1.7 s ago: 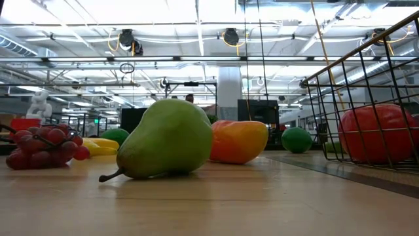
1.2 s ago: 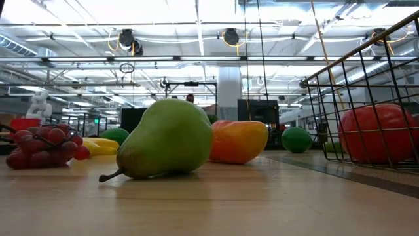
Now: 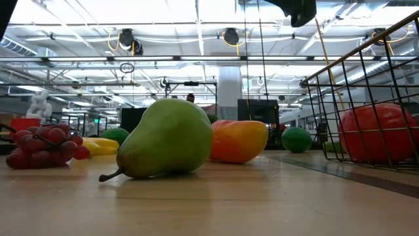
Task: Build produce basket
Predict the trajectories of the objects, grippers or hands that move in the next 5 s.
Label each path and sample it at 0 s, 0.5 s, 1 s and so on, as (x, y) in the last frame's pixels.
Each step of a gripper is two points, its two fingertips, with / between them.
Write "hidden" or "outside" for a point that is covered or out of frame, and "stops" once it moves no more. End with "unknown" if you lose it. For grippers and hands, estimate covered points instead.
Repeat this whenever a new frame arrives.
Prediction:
robot's right gripper: outside/(251, 0) outside outside outside outside outside outside outside outside outside outside

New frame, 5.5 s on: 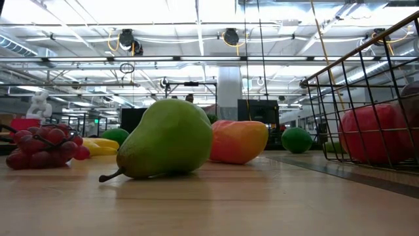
robot's left gripper: outside outside outside outside outside (162, 5)/outside (153, 42)/(167, 26) (104, 68)/(122, 62) (70, 113)/(91, 114) (106, 110)/(125, 104) (152, 80)/(155, 67)
robot's right gripper: outside outside outside outside outside outside outside/(310, 5) outside/(289, 30) (255, 0)/(265, 35) (262, 3)/(271, 37) (267, 9)/(276, 43)

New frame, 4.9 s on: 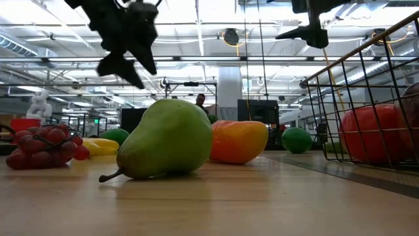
red and yellow mango: (236, 142) (236, 142) (237, 142) (239, 142) (241, 142) (246, 141) stops
robot's left gripper: (144, 88)/(155, 74) (161, 103)/(149, 104) (164, 138)/(152, 141) (168, 145)/(155, 149) (160, 152)/(155, 152) (163, 98)/(166, 93) (208, 74)/(213, 66) (219, 108)/(227, 103) (209, 117)/(212, 113) (172, 120)/(173, 119) (165, 66)/(166, 64)
robot's right gripper: (267, 9)/(276, 42) (267, 10)/(276, 43) (265, 7)/(274, 40) (266, 7)/(274, 41) (266, 8)/(275, 41) (266, 9)/(275, 42) (277, 11)/(284, 46) outside/(306, 36) (326, 0)/(322, 39) outside/(323, 38) (298, 22)/(289, 51)

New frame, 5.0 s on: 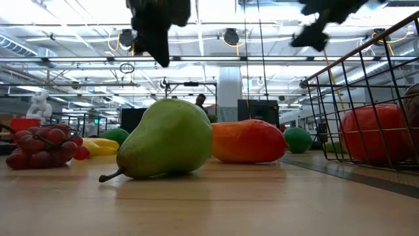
yellow-green pear: hidden hidden hidden hidden hidden hidden hidden (185, 98) (217, 27) (251, 0) hidden
robot's left gripper: (165, 66)/(166, 64) (117, 38)/(118, 35) (102, 25)/(102, 21) (102, 22)/(103, 18) (118, 24)/(119, 20) (133, 23)/(134, 19) (143, 13)/(145, 9) (146, 14)/(147, 10) (143, 3)/outside (139, 6)/(140, 3) outside
robot's right gripper: (298, 22)/(289, 51) (221, 64)/(217, 79) (210, 133)/(206, 133) (205, 156)/(203, 155) (203, 166)/(201, 165) (209, 173)/(208, 172) (211, 175)/(211, 175) (213, 121)/(213, 121) (240, 41)/(240, 41) outside outside

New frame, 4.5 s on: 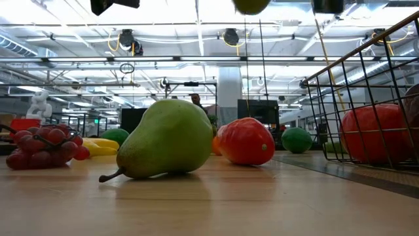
robot's left gripper: (139, 6)/(140, 3) outside outside outside outside outside outside outside outside outside outside

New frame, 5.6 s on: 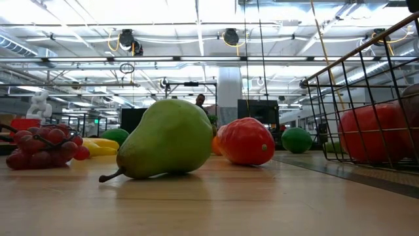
green pear with dark stem: (166, 140) (166, 140) (166, 140) (166, 140) (167, 140) (169, 140) (183, 139) (200, 139) (213, 139) (207, 138) (198, 132)
red and yellow mango: (245, 141) (245, 141) (245, 141) (245, 141) (245, 141) (245, 141) (245, 141) (245, 141) (247, 141) (253, 141) (255, 141)
bright red apple: (376, 134) (368, 134) stops
robot's left gripper: outside outside outside (94, 26)/outside (91, 151)/(92, 137) (110, 172)/(112, 170) (128, 186)/(133, 184) (153, 187)/(164, 184) (163, 198)/(164, 198) (160, 158)/(160, 158) (140, 96)/(140, 96)

